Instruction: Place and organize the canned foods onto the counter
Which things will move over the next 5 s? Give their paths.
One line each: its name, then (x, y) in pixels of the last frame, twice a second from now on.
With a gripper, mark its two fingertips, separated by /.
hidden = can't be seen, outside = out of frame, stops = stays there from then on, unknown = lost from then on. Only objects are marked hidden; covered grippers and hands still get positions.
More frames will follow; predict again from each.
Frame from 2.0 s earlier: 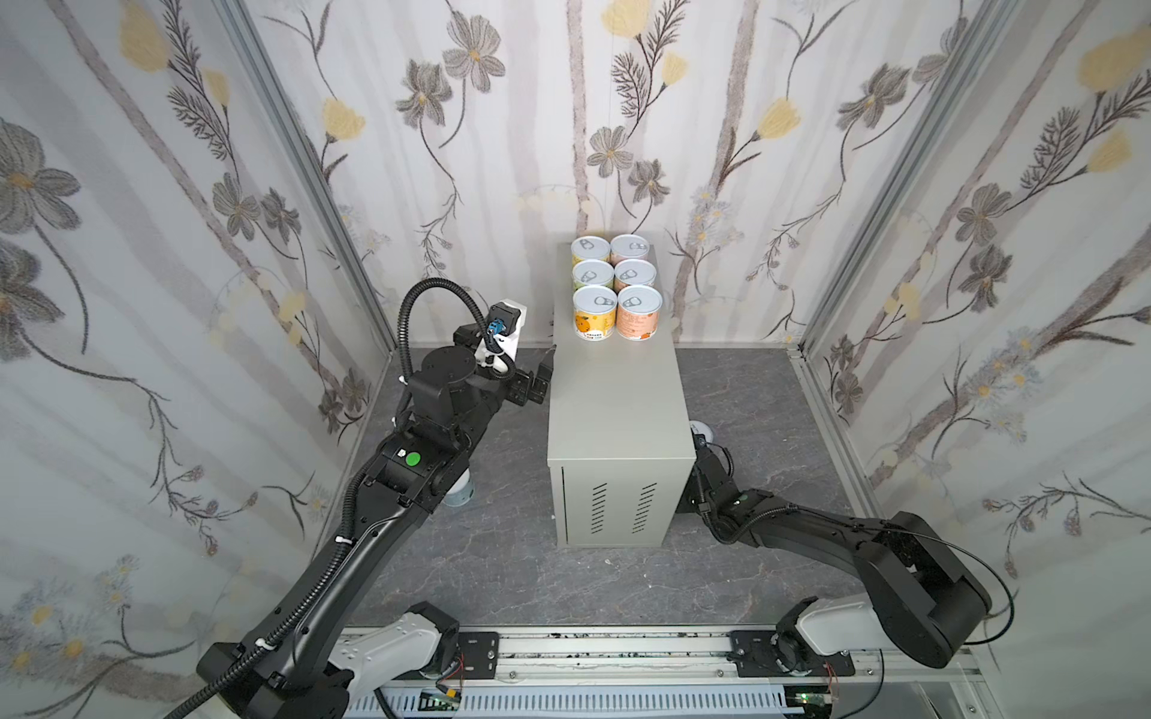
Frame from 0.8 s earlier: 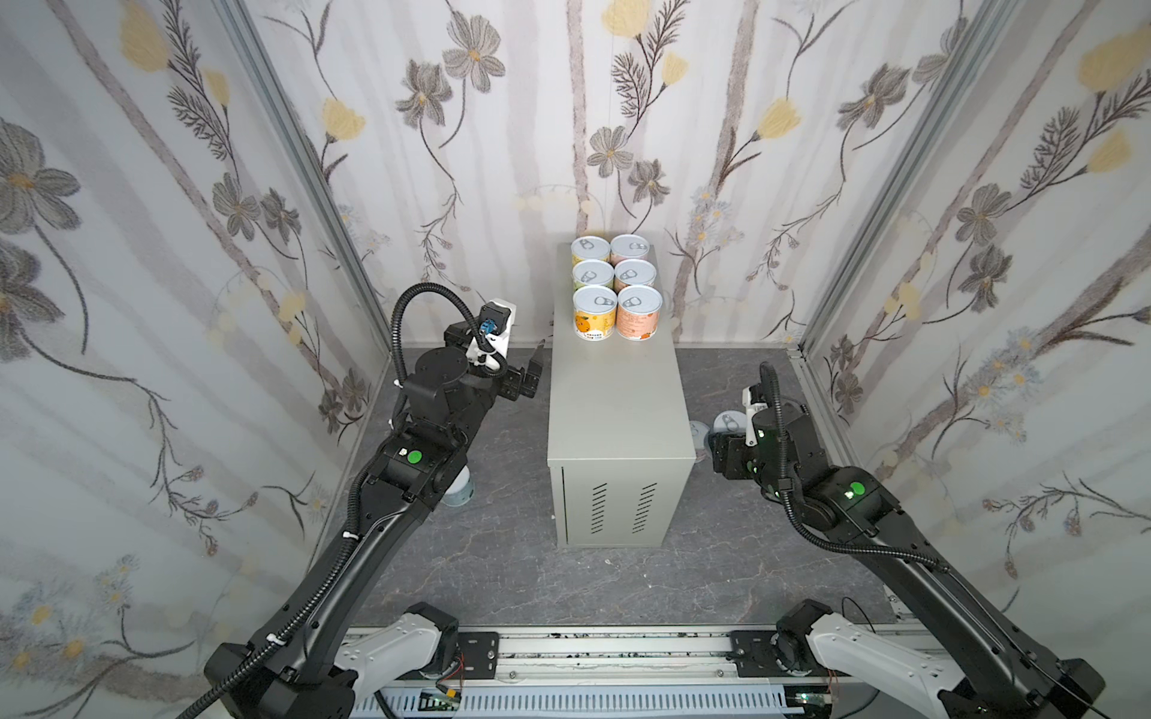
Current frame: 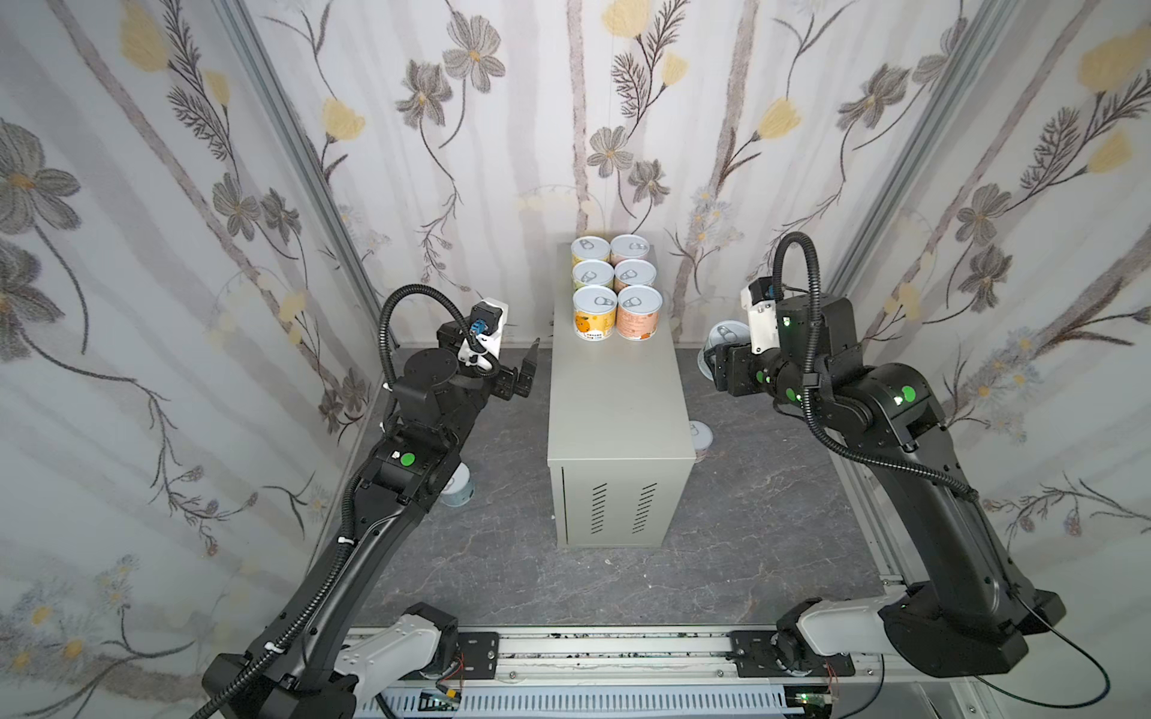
light blue can: (725, 351) (698, 354) (674, 351) (661, 349) stops
robot's left gripper: (479, 318)/(536, 341) (481, 318)/(537, 343) (482, 321)/(537, 347) (482, 322)/(537, 350) (482, 325)/(537, 352) (483, 325)/(538, 353) (490, 320)/(544, 347) (500, 316)/(552, 343) stops
robot's right gripper: (709, 354)/(751, 348) (682, 356)/(721, 348) (661, 354)/(698, 344) (646, 352)/(682, 341) (641, 354)/(676, 341) (637, 361)/(678, 345) (642, 392)/(687, 370) (647, 391)/(690, 363) (652, 374)/(691, 350) (642, 364)/(678, 339) (639, 360)/(670, 338)

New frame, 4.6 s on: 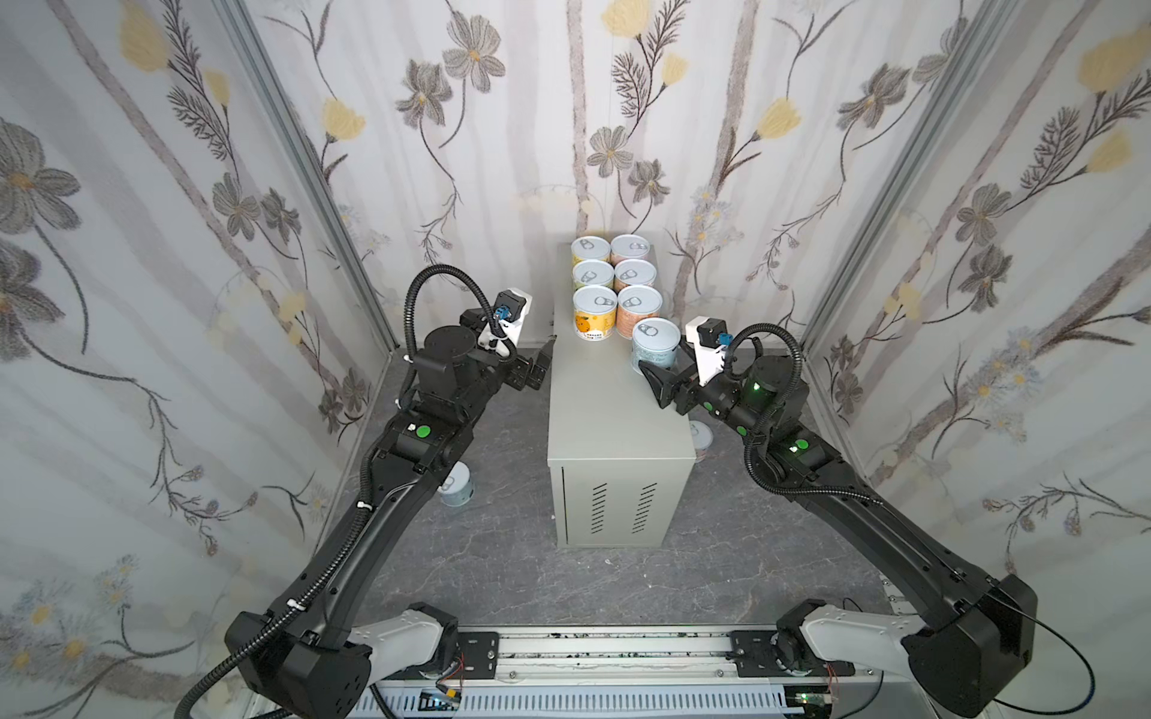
robot's left gripper: (500, 310)/(552, 338) (502, 312)/(553, 340) (501, 313)/(553, 340) (502, 319)/(552, 346) (501, 319)/(551, 346) (500, 319)/(551, 346) (500, 319)/(551, 346) (483, 322)/(537, 345) (444, 384)/(498, 383) (424, 454)/(470, 433) (429, 483)/(471, 458)
robot's right gripper: (640, 363)/(675, 339) (639, 359)/(669, 337) (636, 358)/(666, 336) (634, 358)/(664, 336) (632, 357)/(661, 335) (631, 356)/(660, 334) (629, 358)/(661, 334) (628, 362)/(666, 333) (647, 373)/(687, 340) (672, 380)/(716, 343) (672, 387)/(714, 351)

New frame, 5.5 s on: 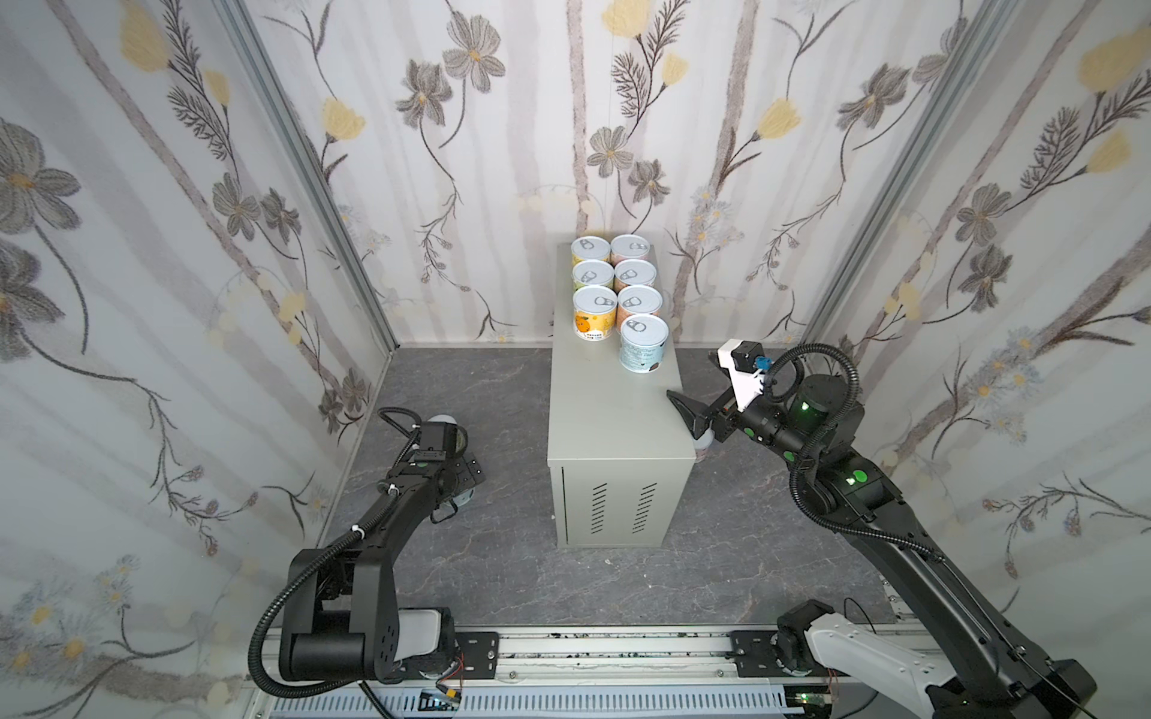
light blue can: (453, 485) (453, 485) (452, 484) (443, 461) (435, 388) (496, 357) (553, 370) (578, 377) stops
robot's left gripper: (429, 496)/(471, 473) (429, 495)/(470, 475) (436, 490)/(467, 476) (427, 463)/(460, 451) (424, 378)/(463, 372) (500, 347)/(536, 362) (564, 364)/(596, 388) (573, 360)/(606, 386) (570, 361)/(606, 389) (565, 353)/(605, 386) (518, 373)/(569, 412)
robot's right gripper: (668, 392)/(708, 357) (664, 395)/(702, 358) (666, 397)/(705, 360) (672, 382)/(712, 344) (675, 360)/(718, 317) (682, 361)/(726, 315) (693, 378)/(739, 333) (659, 405)/(689, 348) (637, 415)/(662, 354) (646, 411)/(677, 354) (649, 393)/(691, 350)

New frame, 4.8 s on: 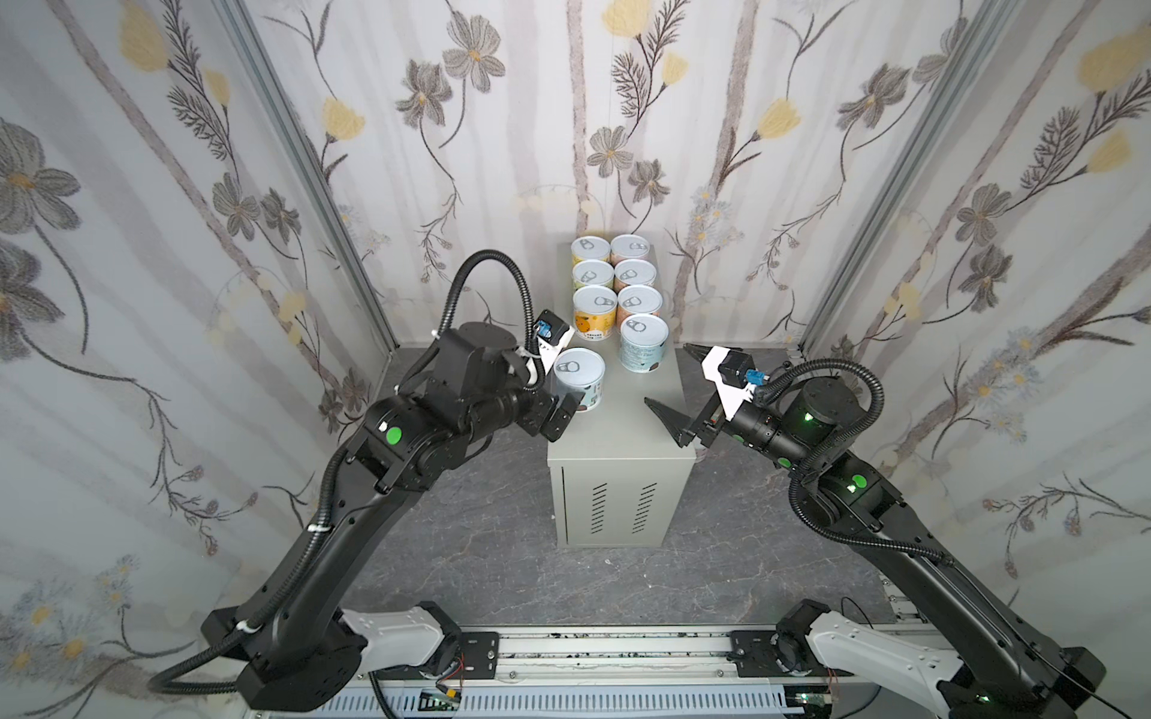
light blue can: (579, 379) (579, 379) (576, 370) (585, 364) (591, 357) (594, 352) (595, 351) stops
robot's left gripper: (535, 359)/(583, 398) (536, 371)/(584, 411) (552, 364)/(586, 393) (562, 361)/(591, 387) (566, 353)/(595, 378) (569, 348)/(597, 372) (571, 345)/(599, 369) stops
robot's right gripper: (646, 399)/(684, 348) (642, 381)/(684, 341) (635, 375)/(677, 338) (632, 372)/(675, 337) (632, 368)/(674, 336) (632, 362)/(671, 333) (634, 359)/(669, 333) stops

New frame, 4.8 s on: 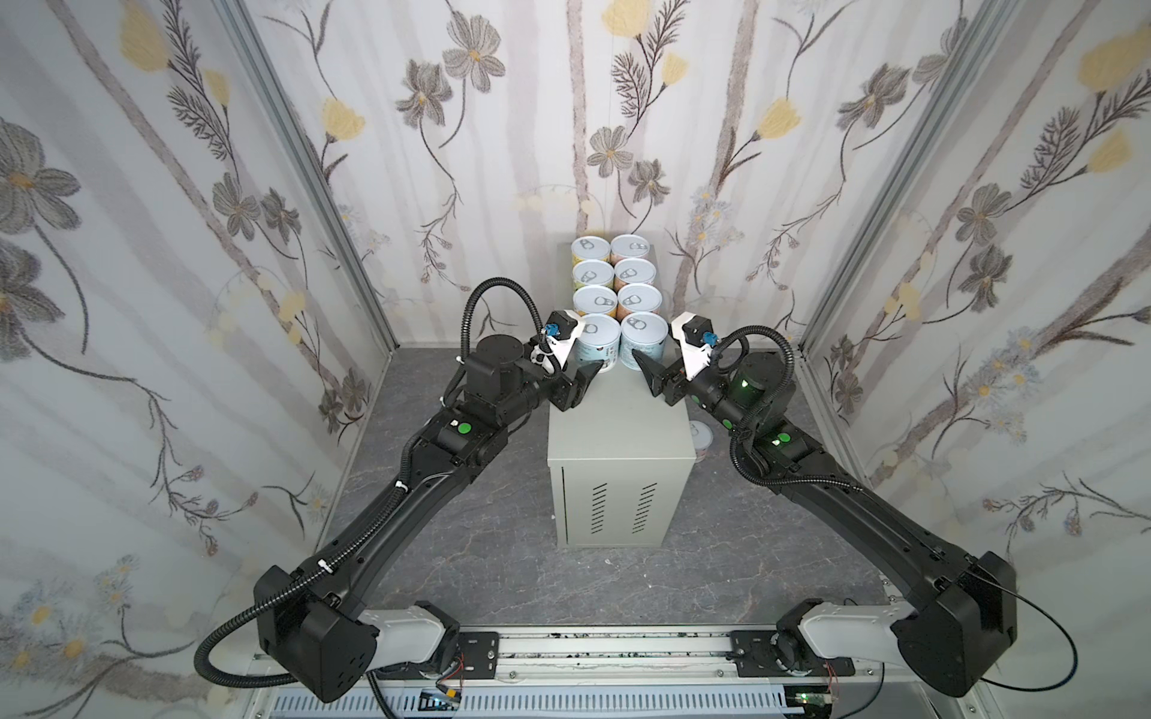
robot's left gripper: (572, 340)/(600, 362) (571, 338)/(599, 359) (569, 336)/(599, 359) (556, 338)/(594, 367) (516, 327)/(565, 357) (477, 329)/(529, 353) (449, 301)/(505, 312) (460, 253)/(511, 252) (485, 241)/(533, 244) (502, 239)/(549, 248) (507, 238)/(553, 250)
robot's right gripper: (634, 352)/(665, 328) (632, 352)/(665, 327) (630, 353)/(670, 323) (635, 365)/(676, 329) (705, 357)/(759, 337) (721, 394)/(764, 397) (703, 412)/(740, 419) (726, 317)/(769, 322) (709, 267)/(752, 267) (675, 262)/(716, 256) (670, 255)/(712, 247)

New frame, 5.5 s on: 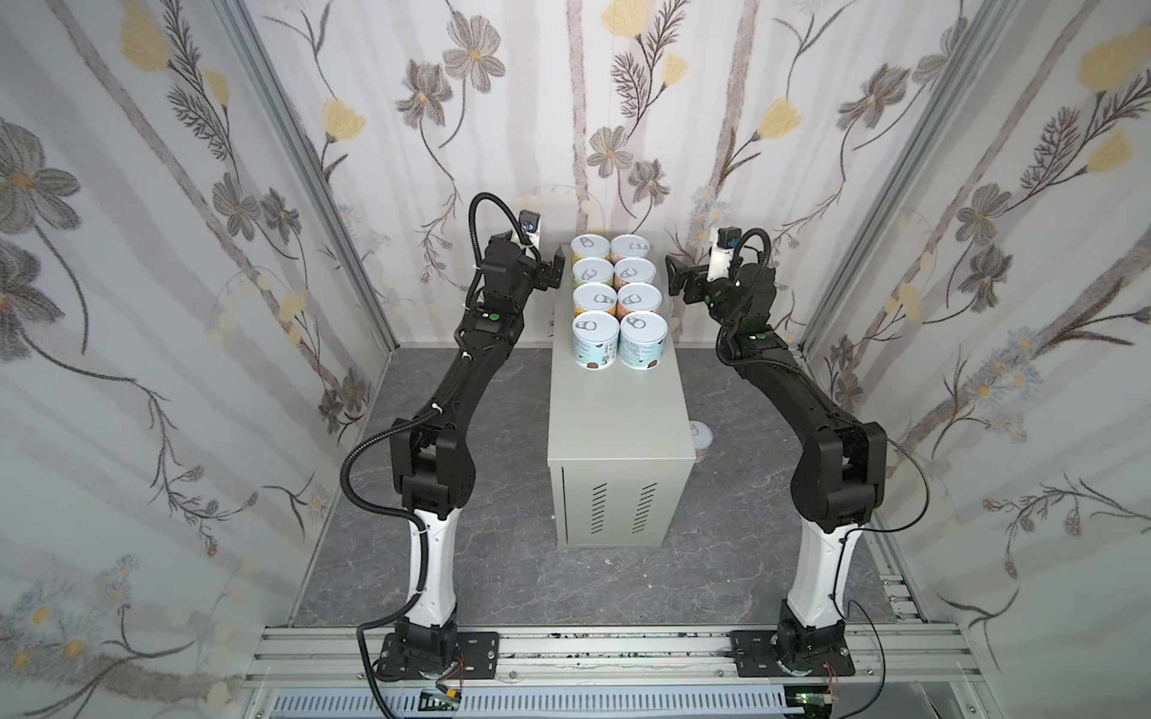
robot's left gripper: (512, 233)/(558, 246) (516, 233)/(562, 246) (522, 231)/(567, 247) (525, 231)/(569, 248) (526, 231)/(569, 248) (526, 230)/(570, 248) (527, 231)/(571, 248) (527, 232)/(571, 249) (516, 232)/(562, 247) (456, 227)/(510, 238) (441, 262)/(496, 271)
robot's right gripper: (668, 256)/(710, 249) (668, 251)/(710, 243) (668, 250)/(710, 242) (666, 251)/(708, 242) (663, 251)/(705, 242) (662, 251)/(704, 243) (662, 252)/(704, 244) (662, 252)/(704, 244) (673, 251)/(715, 244) (721, 314)/(766, 314) (701, 426)/(739, 429)

